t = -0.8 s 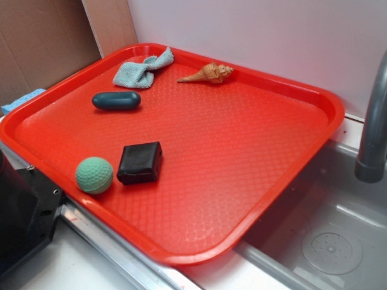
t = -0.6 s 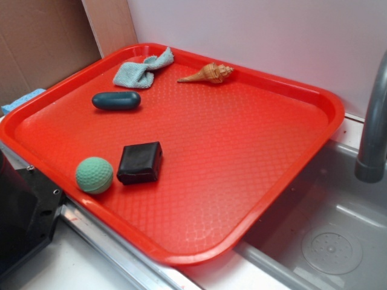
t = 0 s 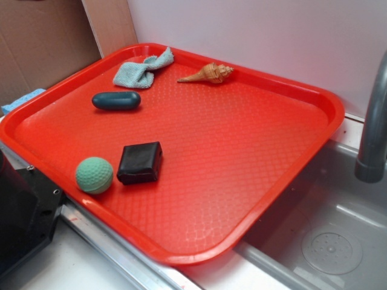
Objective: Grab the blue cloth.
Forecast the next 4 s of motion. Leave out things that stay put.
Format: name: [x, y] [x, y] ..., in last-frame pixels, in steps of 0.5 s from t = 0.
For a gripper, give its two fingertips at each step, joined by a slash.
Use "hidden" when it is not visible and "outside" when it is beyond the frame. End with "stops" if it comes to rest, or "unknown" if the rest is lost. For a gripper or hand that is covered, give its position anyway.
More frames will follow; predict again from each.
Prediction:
light blue cloth: [141, 69] [141, 69] [141, 69] [141, 69] [143, 70] [143, 68] [140, 50] [137, 33] [135, 22]
robot's right gripper: outside [34, 21]/[85, 10] [80, 42]/[124, 26] [106, 63]/[144, 49] [121, 74]/[152, 63] [130, 75]/[143, 70] [131, 66]/[141, 64] [132, 28]/[143, 27] [129, 14]/[139, 14]

